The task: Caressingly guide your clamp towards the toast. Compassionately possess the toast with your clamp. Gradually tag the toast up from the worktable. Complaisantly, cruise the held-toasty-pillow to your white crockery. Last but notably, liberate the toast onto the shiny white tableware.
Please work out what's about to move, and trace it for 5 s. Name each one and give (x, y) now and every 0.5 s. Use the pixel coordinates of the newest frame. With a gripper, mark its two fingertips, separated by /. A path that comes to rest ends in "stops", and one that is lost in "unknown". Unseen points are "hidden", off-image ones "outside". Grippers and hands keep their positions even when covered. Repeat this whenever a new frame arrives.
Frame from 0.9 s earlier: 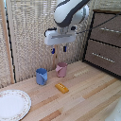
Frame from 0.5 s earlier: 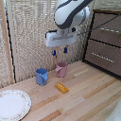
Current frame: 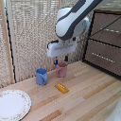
golden toast piece: (62, 88) (62, 88) (62, 88) (62, 88) (62, 88) (62, 82) (60, 75) (54, 69) (42, 72) (29, 81) (23, 87)
gripper: (66, 60)/(57, 63) (68, 69)/(59, 72) (67, 78)/(58, 81) (67, 84)/(58, 87) (67, 87)/(59, 90) (66, 87)/(60, 89) (65, 73)/(58, 75) (59, 66)/(52, 68) (47, 70)/(39, 72) (31, 80)/(22, 83) (14, 89)/(3, 91)

